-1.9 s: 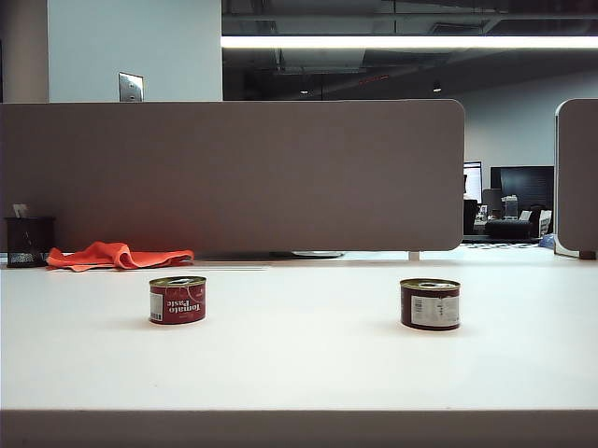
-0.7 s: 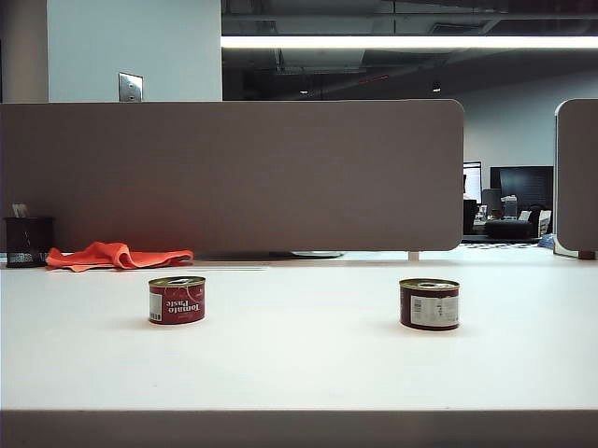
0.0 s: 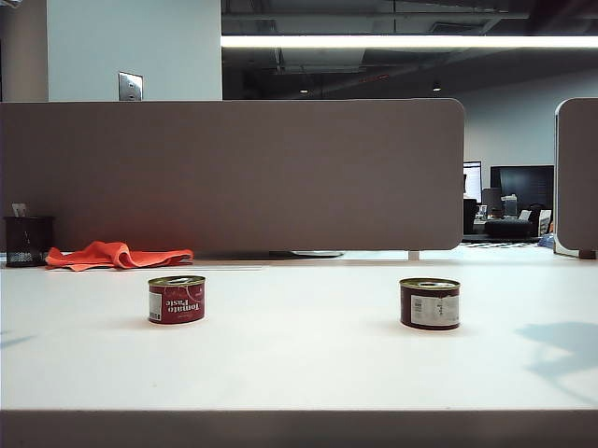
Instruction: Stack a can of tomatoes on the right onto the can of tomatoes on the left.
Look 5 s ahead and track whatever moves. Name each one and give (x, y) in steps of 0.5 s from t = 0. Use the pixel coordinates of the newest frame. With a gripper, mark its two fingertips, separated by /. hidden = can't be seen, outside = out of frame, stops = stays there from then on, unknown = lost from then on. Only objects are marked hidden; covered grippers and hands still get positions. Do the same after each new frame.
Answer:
dark tomato can with white label: (430, 304) (430, 304) (430, 304) (430, 304) (431, 304) (372, 261) (290, 200) (221, 174) (185, 233) (179, 255) (178, 263)
robot's left gripper: outside (23, 17)/outside (19, 21)/outside (13, 31)/(71, 6) (13, 30)/(70, 5) (13, 30)/(70, 5) (6, 21)/(66, 2) stops
robot's right gripper: (530, 30)/(531, 30) (444, 132)/(508, 128) (396, 225)/(465, 227) (382, 273)/(454, 276) (393, 299)/(467, 299) (407, 298)/(455, 298) (283, 129)/(326, 139) (183, 189)/(229, 191) (153, 235)/(202, 237) (153, 251)/(202, 251) (164, 212)/(214, 214)

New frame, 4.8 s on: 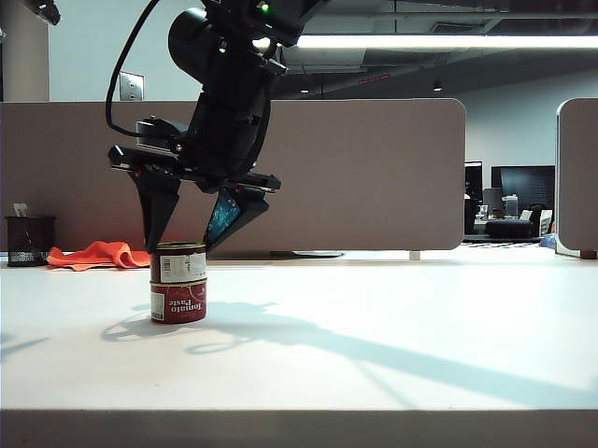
robot's left gripper: (3, 23)/(63, 5) outside/(52, 12) outside outside outside outside outside outside outside outside outside
robot's right gripper: (147, 250)/(204, 250) (267, 89)/(278, 91) outside outside outside outside outside outside outside outside outside

